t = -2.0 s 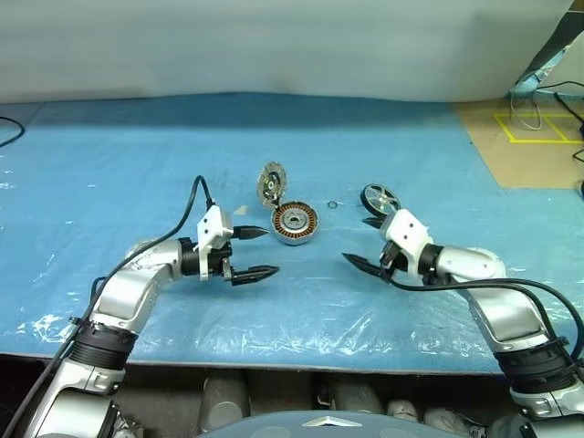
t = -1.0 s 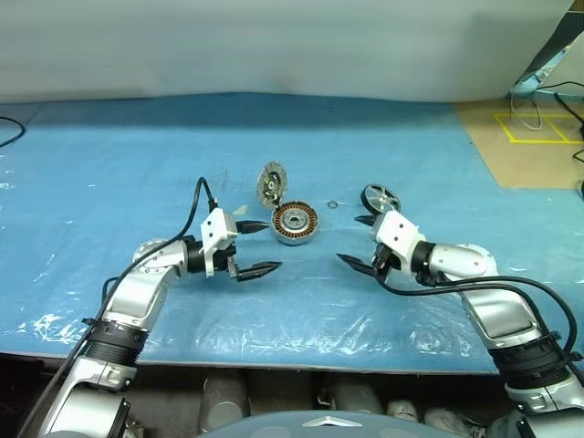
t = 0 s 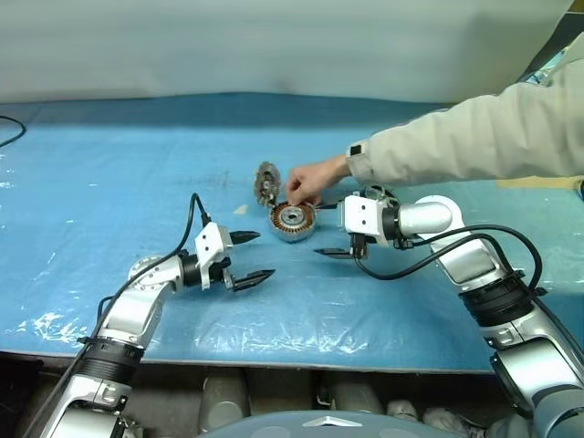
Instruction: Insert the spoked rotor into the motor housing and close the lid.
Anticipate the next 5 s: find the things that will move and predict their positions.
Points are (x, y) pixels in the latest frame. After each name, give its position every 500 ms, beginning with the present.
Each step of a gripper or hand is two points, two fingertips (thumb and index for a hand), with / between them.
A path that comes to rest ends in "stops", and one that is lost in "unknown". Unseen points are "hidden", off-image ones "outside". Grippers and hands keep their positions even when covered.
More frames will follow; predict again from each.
motor housing with copper windings: (293, 221) (283, 189) (283, 188) (285, 187) (277, 189) (282, 191) (319, 219) (329, 245) (301, 252) (292, 253) (291, 253)
round metal motor lid: (267, 183) (261, 153) (266, 151) (266, 150) (263, 150) (267, 154) (301, 178) (322, 201) (298, 205) (290, 205) (292, 205)
left gripper: (261, 235)/(276, 271) (259, 236)/(273, 271) (261, 233)/(276, 269) (260, 238)/(276, 273) (268, 228)/(286, 265) (275, 227)/(294, 262) (283, 226)/(302, 261) (277, 241)/(294, 276) (267, 247)/(281, 284) (267, 240)/(281, 277) (267, 243)/(279, 280)
right gripper: (315, 207)/(313, 250) (312, 207)/(312, 251) (287, 175)/(277, 216) (286, 183)/(276, 210) (276, 189)/(268, 217) (278, 192)/(275, 210) (318, 219)/(317, 237) (328, 241)/(327, 260) (297, 245)/(292, 265) (288, 245)/(281, 266) (286, 240)/(276, 267)
human hand: (291, 203)/(287, 195) (284, 170)/(281, 162) (518, 247)/(492, 237) (559, 305)/(548, 285) (556, 300)/(545, 280) (559, 303)/(548, 283) (567, 311)/(556, 290) (559, 306)/(548, 285) (556, 304)/(546, 284) (554, 302)/(543, 282) (559, 305)/(549, 286)

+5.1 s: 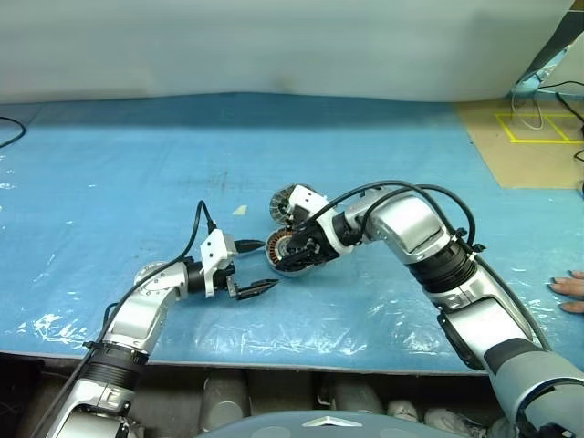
small black ring washer: (332, 204) (332, 204) (332, 204) (332, 206) (332, 207) (332, 208) (330, 210) (329, 238) (296, 240) (291, 246) (289, 246)
left gripper: (266, 244)/(278, 281) (266, 235)/(278, 272) (267, 226)/(281, 265) (269, 224)/(281, 262) (269, 223)/(281, 261) (270, 224)/(283, 262) (271, 225)/(284, 263) (272, 231)/(284, 269) stops
right gripper: (286, 239)/(275, 267) (332, 208)/(321, 232) (336, 201)/(317, 214) (336, 199)/(318, 212) (336, 203)/(320, 213) (334, 206)/(329, 209) (331, 206)/(327, 211) (329, 232)/(324, 241) (296, 235)/(292, 244) (290, 240)/(286, 250) (288, 241)/(285, 251)
human hand: (560, 306)/(550, 287) (565, 307)/(554, 288) (573, 298)/(563, 279) outside outside outside outside outside outside outside outside

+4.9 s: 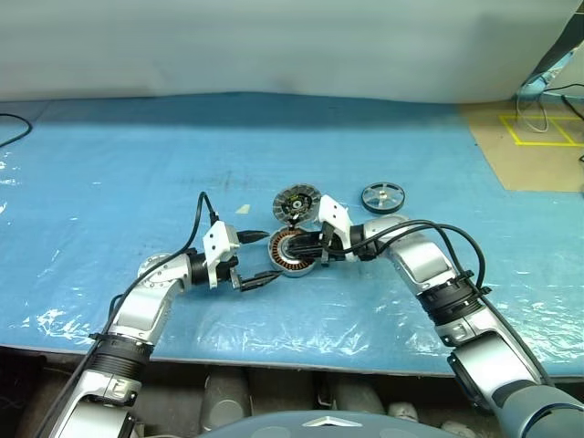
left gripper: (270, 235)/(283, 272) (269, 234)/(283, 271) (272, 233)/(284, 271) (273, 231)/(285, 270) (273, 231)/(285, 269) (273, 231)/(285, 269) (274, 232)/(286, 269) (274, 232)/(287, 270) (275, 231)/(287, 270) (274, 235)/(287, 273) (294, 217)/(310, 257)
right gripper: (288, 241)/(286, 251) (288, 241)/(285, 251) (290, 239)/(287, 249) (291, 235)/(287, 256) (295, 225)/(289, 245) (289, 238)/(287, 241) (289, 241)/(286, 245) (291, 243)/(288, 245) (292, 212)/(289, 214) (347, 208)/(344, 211) (370, 188)/(368, 192)

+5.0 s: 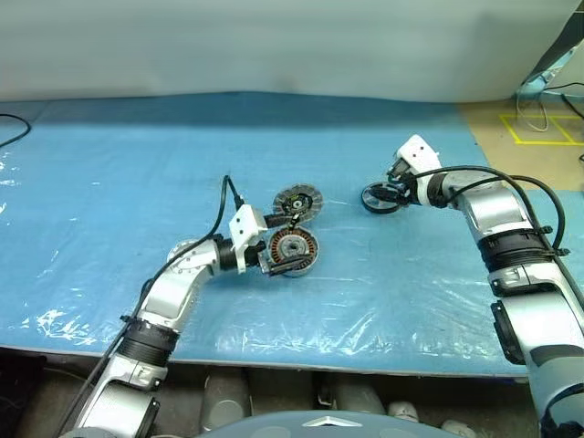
spoked rotor: (383, 198) (383, 198) (381, 197) (356, 218) (330, 240) (298, 239) (297, 239) (297, 239) (298, 240) (293, 247) (293, 248)
left gripper: (294, 217)/(310, 257) (297, 215)/(313, 253) (298, 216)/(314, 254) (282, 222)/(296, 260) (266, 228)/(279, 266) (259, 230)/(271, 267) (263, 237)/(276, 274) (268, 235)/(281, 273) (274, 236)/(287, 275) (275, 239)/(288, 279) (269, 231)/(285, 266)
right gripper: (370, 188)/(368, 192) (385, 186)/(374, 203) (384, 193)/(377, 201) (360, 212)/(354, 223) (335, 231)/(331, 246) (305, 229)/(301, 244) (302, 229)/(298, 243) (302, 230)/(299, 244) (305, 229)/(301, 245) (306, 225)/(297, 252) (294, 231)/(288, 244)

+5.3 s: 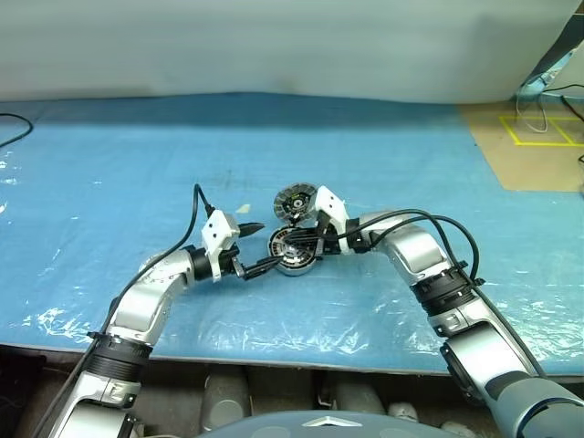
motor housing with copper windings: (294, 252) (295, 252) (297, 252) (299, 252) (302, 252) (306, 253) (300, 253) (297, 253) (295, 252) stops
round metal motor lid: (299, 204) (300, 204) (303, 204) (307, 208) (314, 216) (316, 248) (312, 247) (309, 245) (306, 245) stops
spoked rotor: (293, 248) (295, 248) (297, 248) (299, 248) (302, 248) (306, 249) (300, 250) (297, 249) (295, 249) stops
left gripper: (266, 225)/(284, 257) (239, 202)/(256, 219) (255, 176)/(263, 181) (300, 180)/(303, 183) (326, 197)/(328, 200) (330, 245)/(332, 249) (324, 239)/(325, 243) (300, 248)/(301, 251) (264, 264)/(265, 267) (248, 269)/(249, 272) (248, 273)/(249, 276)
right gripper: (287, 235)/(283, 239) (294, 224)/(292, 228) (307, 228)/(305, 230) (316, 233)/(314, 236) (329, 231)/(328, 234) (368, 231)/(366, 234) (351, 233)/(350, 236) (325, 228)/(320, 250) (308, 225)/(300, 259) (302, 228)/(295, 251) (301, 226)/(296, 244)

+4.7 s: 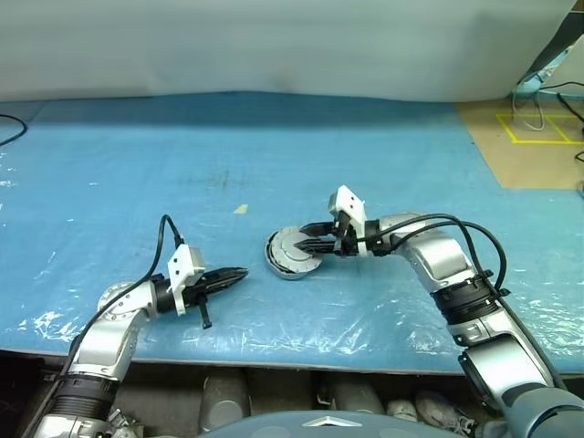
motor housing with copper windings: (290, 254) (292, 254) (294, 254) (292, 253) (287, 248) (280, 242) (273, 239) (267, 234) (262, 235) (256, 236) (252, 231)
round metal motor lid: (297, 249) (303, 248) (304, 248) (299, 248) (290, 243) (282, 239) (275, 234) (267, 231) (262, 230) (256, 232) (254, 229)
spoked rotor: (290, 250) (292, 250) (294, 250) (292, 249) (287, 245) (280, 239) (274, 236) hidden (262, 232) (257, 235) hidden
left gripper: (247, 269)/(248, 272) (248, 273)/(249, 276) (249, 273)/(250, 276) (261, 265)/(262, 267) (259, 266)/(260, 269) (259, 267)/(260, 270) (262, 268)/(263, 270) (265, 262)/(266, 265) (262, 265)/(263, 267) (262, 265)/(263, 268) (255, 268)/(256, 271)
right gripper: (299, 229)/(294, 245) (302, 226)/(296, 249) (304, 227)/(296, 261) (302, 229)/(295, 257) (294, 223)/(284, 248) (286, 219)/(276, 244) (278, 214)/(268, 239) (271, 211)/(259, 234) (266, 210)/(253, 233) (258, 212)/(246, 236) (259, 211)/(246, 234)

